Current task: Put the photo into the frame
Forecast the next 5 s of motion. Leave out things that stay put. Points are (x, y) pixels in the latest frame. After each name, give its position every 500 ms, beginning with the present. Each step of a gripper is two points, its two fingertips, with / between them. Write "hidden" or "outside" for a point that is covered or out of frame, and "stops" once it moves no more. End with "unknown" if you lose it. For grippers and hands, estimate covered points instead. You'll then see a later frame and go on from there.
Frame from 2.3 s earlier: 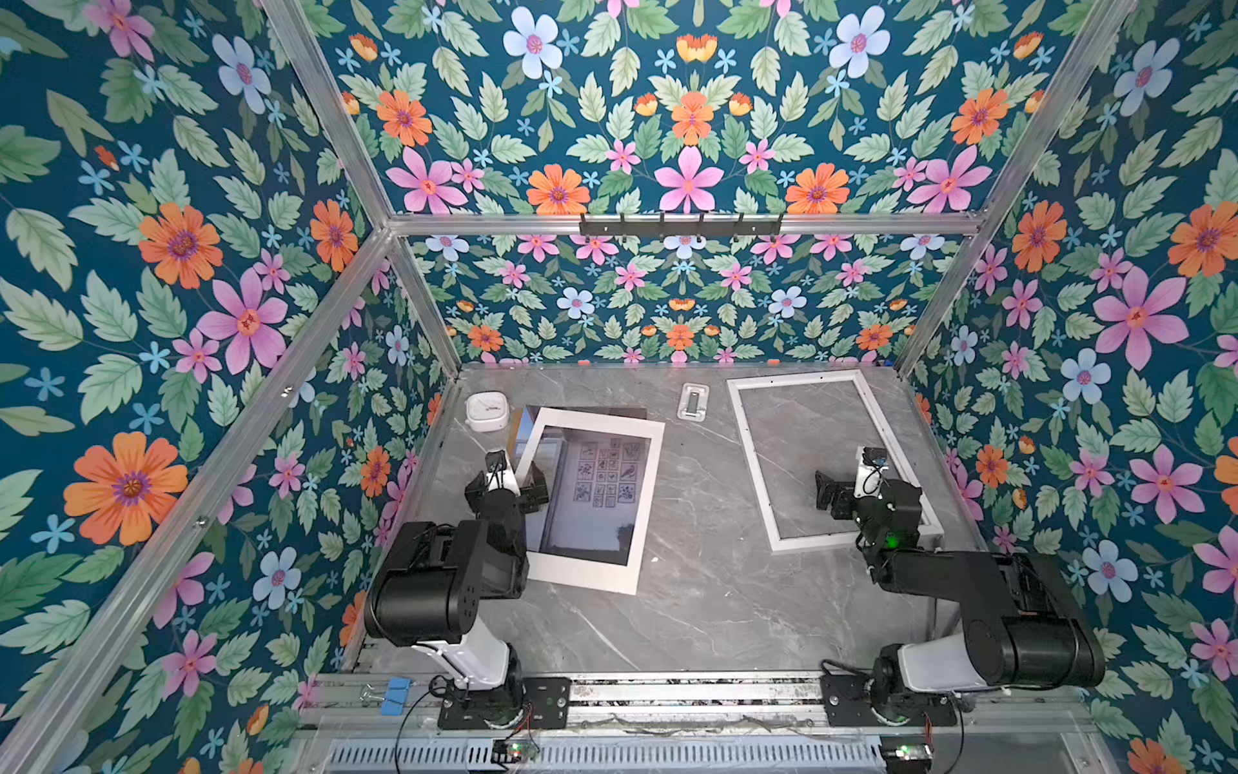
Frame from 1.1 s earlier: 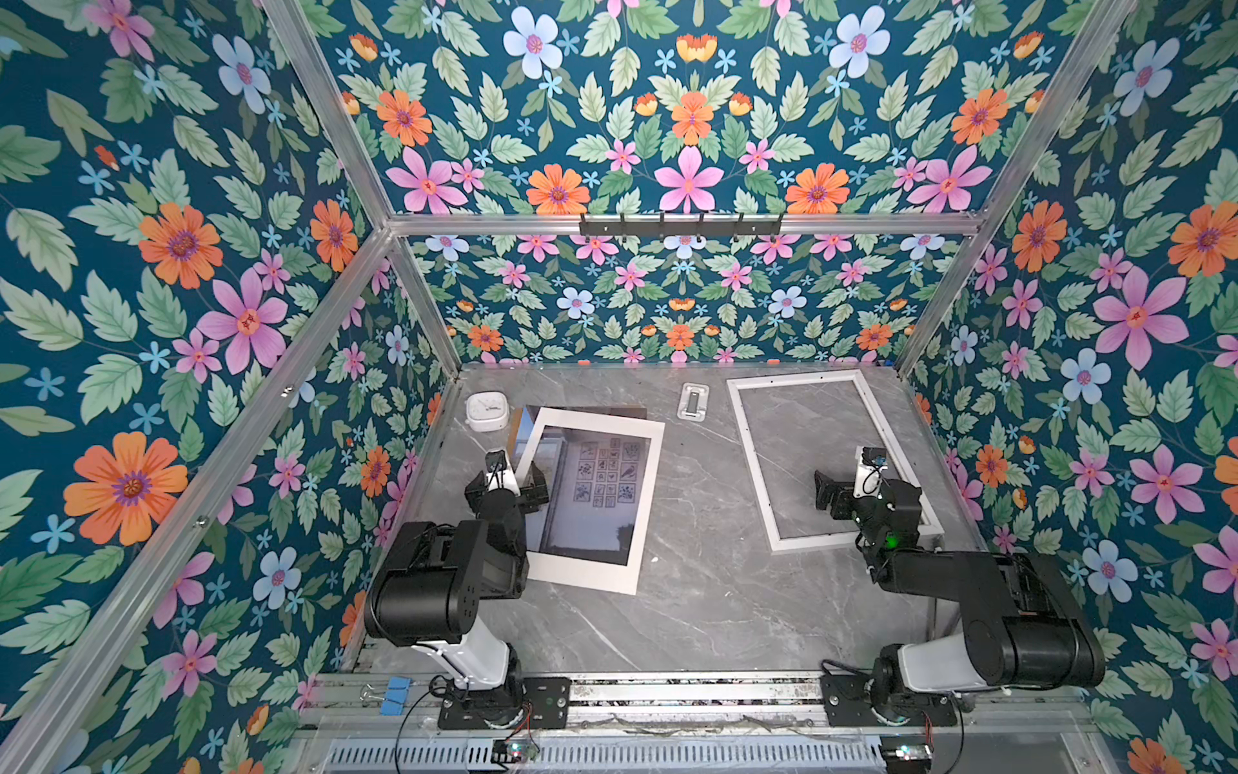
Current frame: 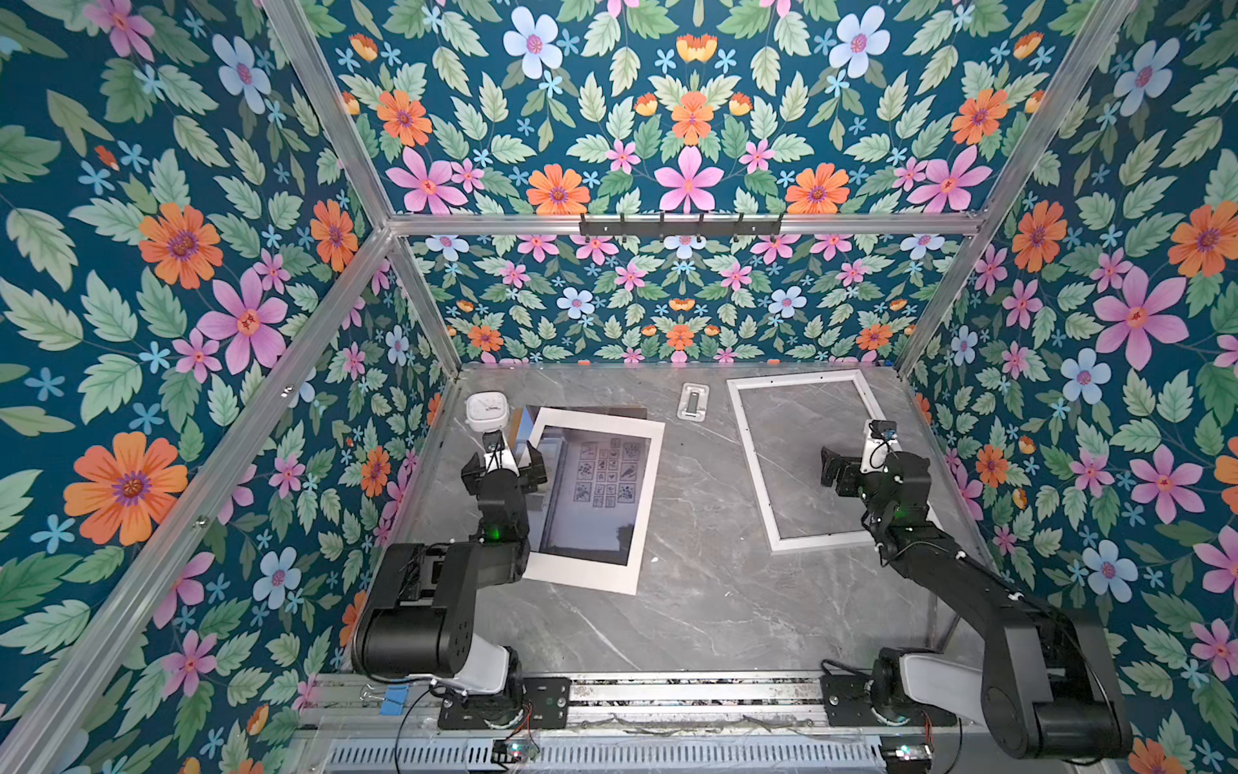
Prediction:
robot's left gripper: (475, 456)/(523, 445) (494, 443)/(537, 428) (535, 514)/(575, 497) (554, 547)/(592, 529) (572, 545)/(609, 528) (576, 533)/(614, 516) (574, 539)/(612, 523) (576, 536)/(613, 522) stops
robot's right gripper: (824, 451)/(871, 453) (775, 455)/(816, 464) (733, 508)/(765, 523) (671, 531)/(701, 541) (654, 526)/(680, 541) (649, 518)/(669, 534) (647, 511)/(663, 529) (646, 505)/(656, 524) (647, 507)/(655, 520) (647, 508)/(651, 517) (647, 510)/(648, 511)

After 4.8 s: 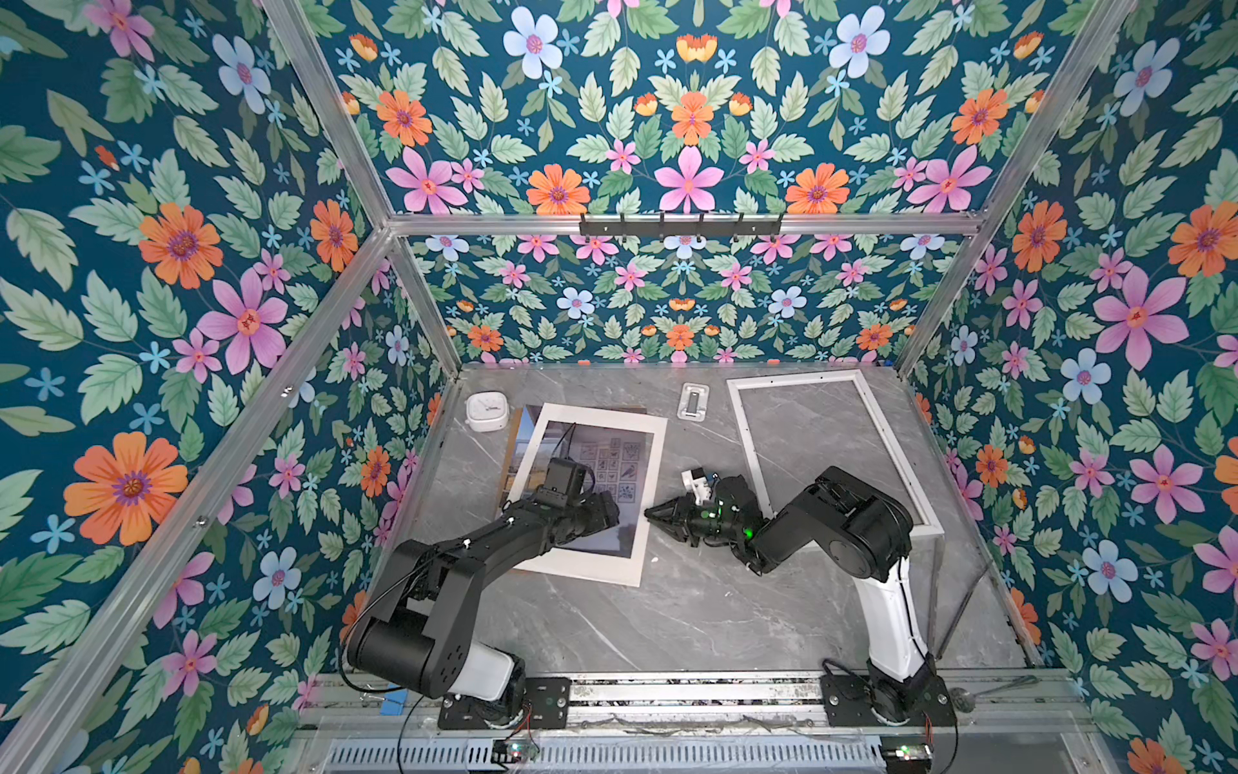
white picture frame: (824, 457) (824, 457) (824, 457) (824, 457) (824, 457) (824, 457) (819, 458) (813, 459) (807, 461) (780, 470) (760, 480)
clear plastic sheet: (586, 490) (586, 486) (614, 471) (690, 454) (774, 439) (812, 447) (819, 452) (818, 456) (816, 461) (795, 464) (776, 470)
robot's left gripper: (581, 531)/(616, 518) (579, 535)/(615, 522) (573, 492)/(612, 481) (611, 484)/(648, 472) (684, 475)/(719, 469) (718, 477)/(750, 473) (731, 478)/(760, 475) (733, 479)/(759, 477) (719, 477)/(738, 477) (694, 481)/(703, 481) (669, 486)/(689, 486)
robot's right gripper: (647, 511)/(650, 516) (647, 500)/(648, 500) (672, 470)/(673, 470) (756, 450)/(758, 451) (839, 431)/(840, 432) (892, 433)/(894, 434) (900, 441)/(903, 441) (895, 444)/(897, 444) (888, 445)/(890, 446) (868, 442)/(870, 443) (849, 431)/(851, 431)

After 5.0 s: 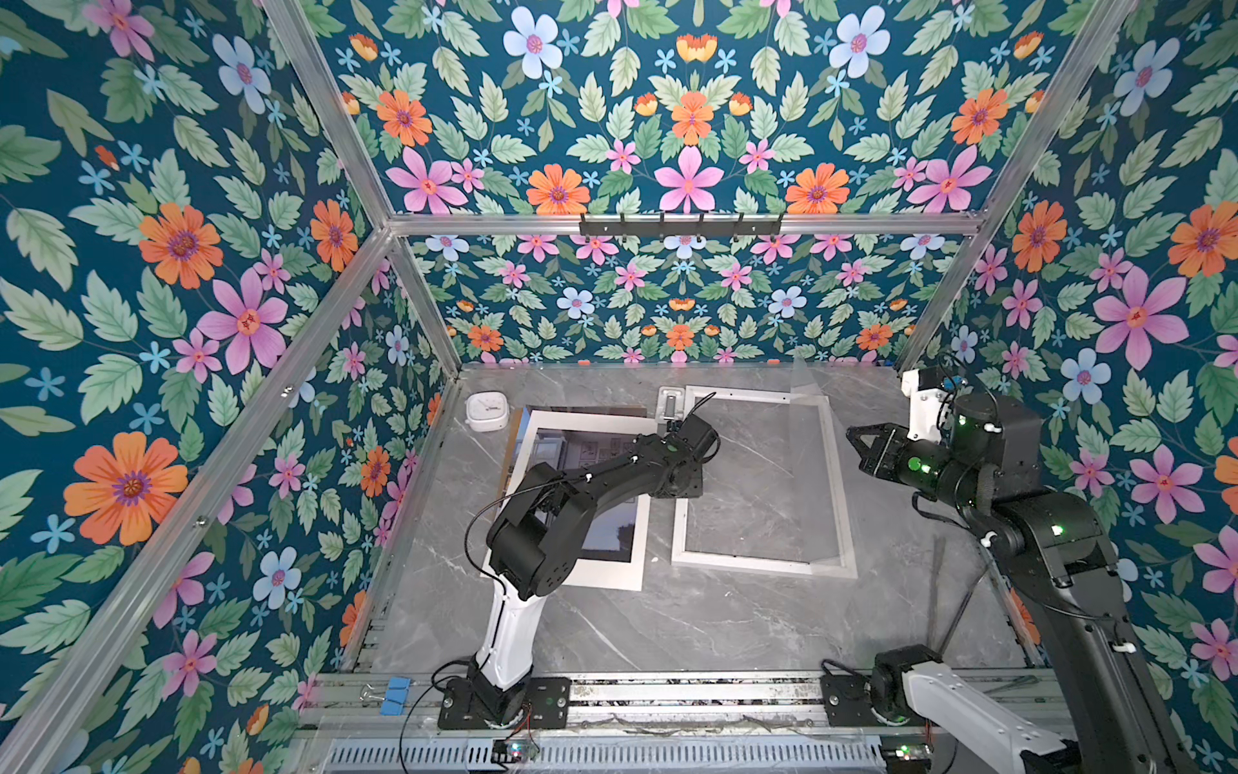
robot's left gripper: (669, 486)/(689, 486) (653, 462)/(682, 457) (642, 473)/(670, 466) (650, 472)/(673, 472) (665, 489)/(676, 488) (671, 490)/(671, 490) (638, 519)/(638, 519) (619, 526)/(619, 526) (618, 528)/(618, 528) (618, 527)/(618, 527) (626, 518)/(626, 518)
robot's right gripper: (849, 431)/(851, 431) (816, 396)/(817, 396) (796, 425)/(802, 430) (776, 471)/(802, 488) (778, 482)/(804, 500) (776, 491)/(802, 509) (765, 509)/(788, 528) (755, 525)/(778, 545) (748, 520)/(769, 539) (739, 515)/(750, 532) (743, 507)/(744, 508)

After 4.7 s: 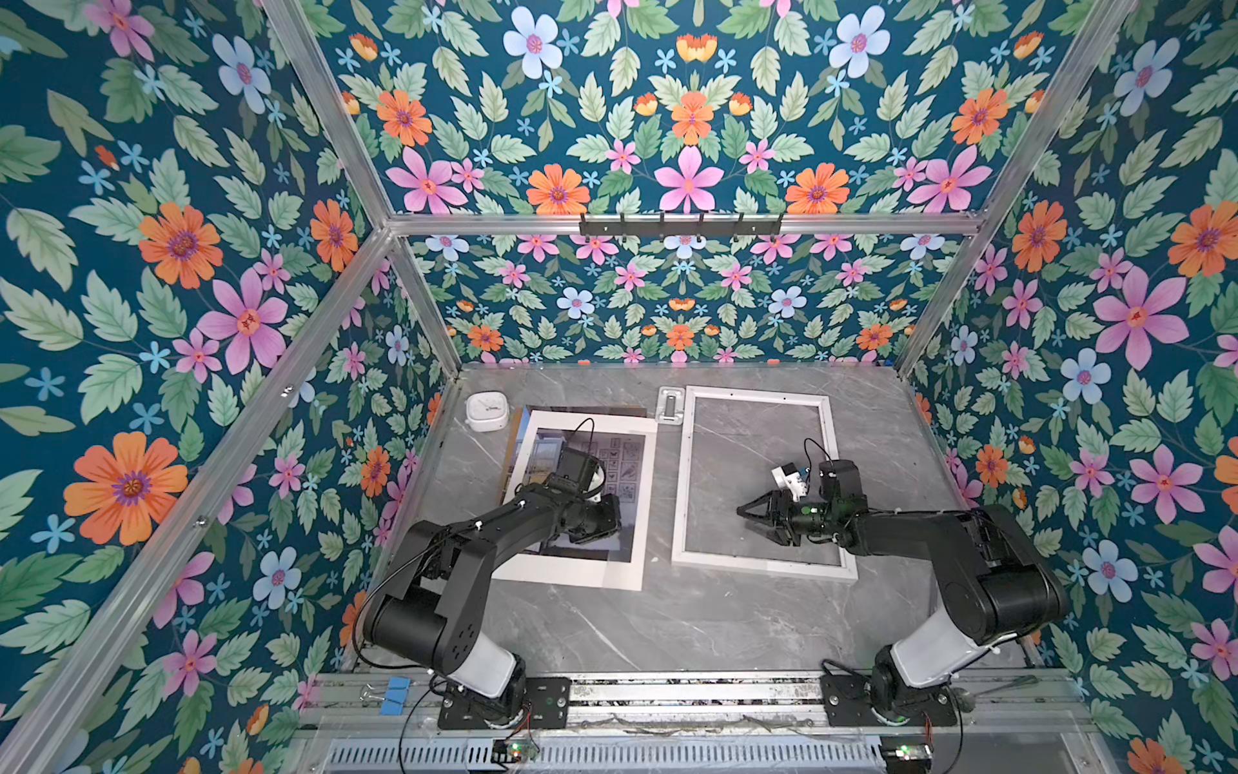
robot's left gripper: (620, 526)/(620, 526) (633, 509)/(633, 509) (665, 475)/(665, 475) (695, 458)/(695, 458) stops
robot's right gripper: (739, 511)/(746, 523) (750, 500)/(750, 500) (784, 469)/(785, 470) (812, 458)/(813, 459) stops

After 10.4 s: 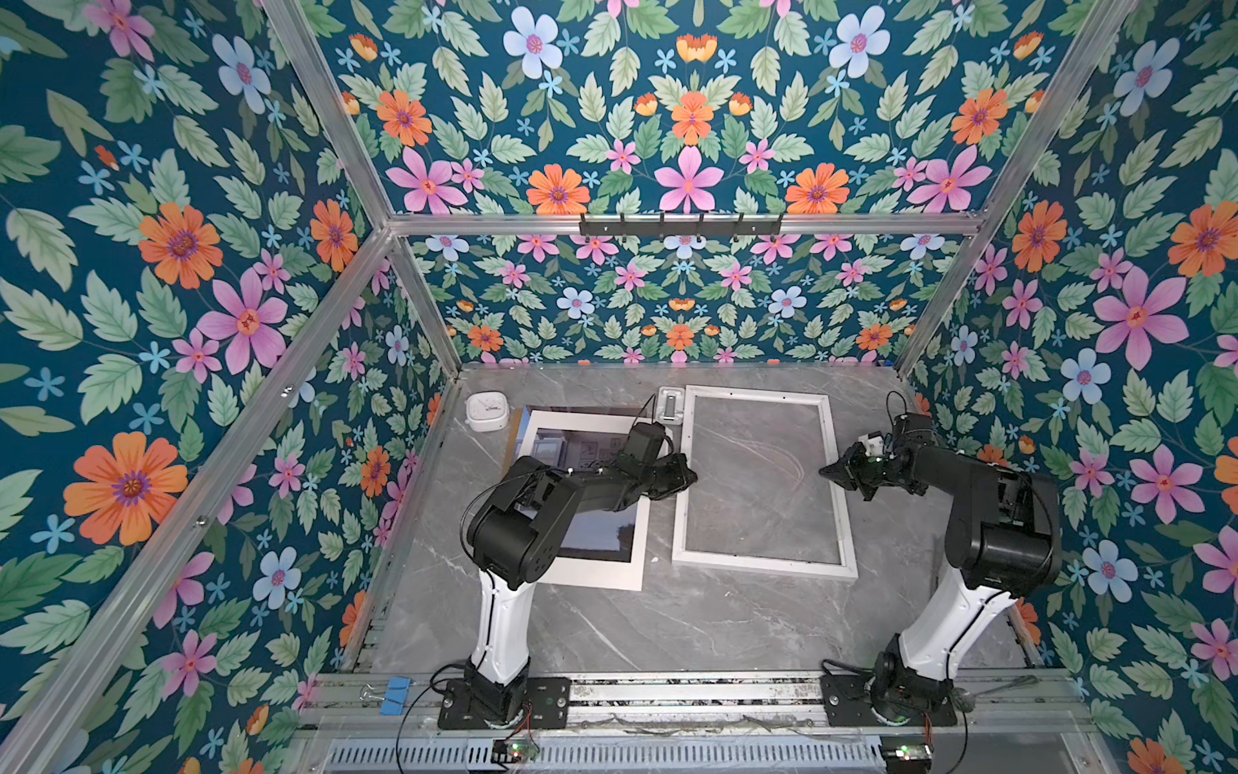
robot's left gripper: (693, 475)/(693, 475) (693, 476)/(693, 476) (693, 476)/(693, 476) (695, 476)/(695, 476) (698, 476)/(698, 476) (695, 477)/(699, 475) (682, 473)/(701, 467) (678, 493)/(698, 487) (683, 496)/(704, 491) (627, 513)/(649, 506) (598, 548)/(620, 538)
robot's right gripper: (823, 471)/(823, 472) (825, 470)/(829, 478) (830, 469)/(836, 478) (832, 471)/(839, 482) (833, 472)/(841, 484) (833, 472)/(842, 484) (834, 468)/(845, 483) (807, 467)/(827, 487) (779, 482)/(802, 501) (695, 536)/(723, 541) (636, 566)/(666, 571)

